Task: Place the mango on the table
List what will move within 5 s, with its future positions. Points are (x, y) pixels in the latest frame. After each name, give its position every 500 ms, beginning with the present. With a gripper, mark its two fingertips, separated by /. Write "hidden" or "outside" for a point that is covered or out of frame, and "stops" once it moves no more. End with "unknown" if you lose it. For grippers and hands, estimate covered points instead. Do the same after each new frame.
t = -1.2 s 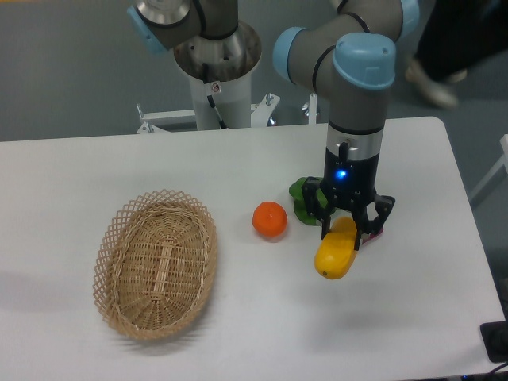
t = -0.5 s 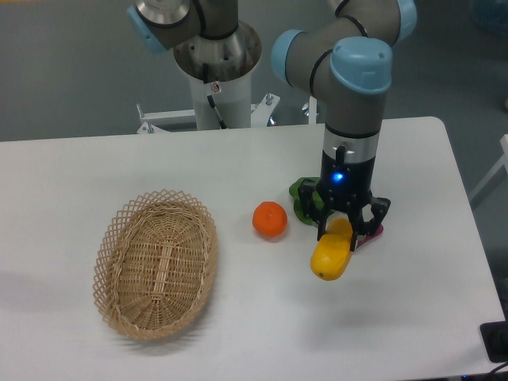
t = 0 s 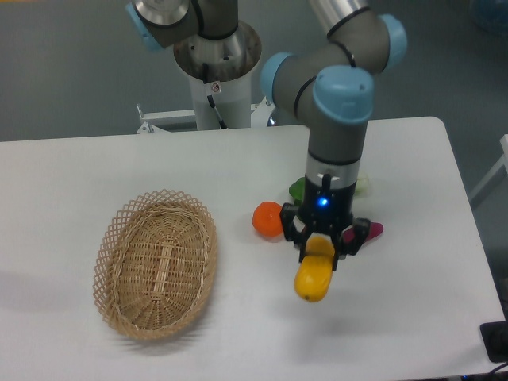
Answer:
yellow mango: (314, 269) (296, 293) (283, 310) (277, 312) (271, 314) (269, 315) (267, 314) stops
gripper: (331, 265)/(307, 259) (306, 295)/(283, 291) (298, 303)/(275, 300) (293, 305)/(269, 301) (288, 308)/(263, 303) (285, 309)/(259, 303) (293, 308)/(255, 300) (305, 304)/(260, 296) (338, 284)/(288, 277) (368, 248)/(317, 236) (404, 190)/(356, 170)

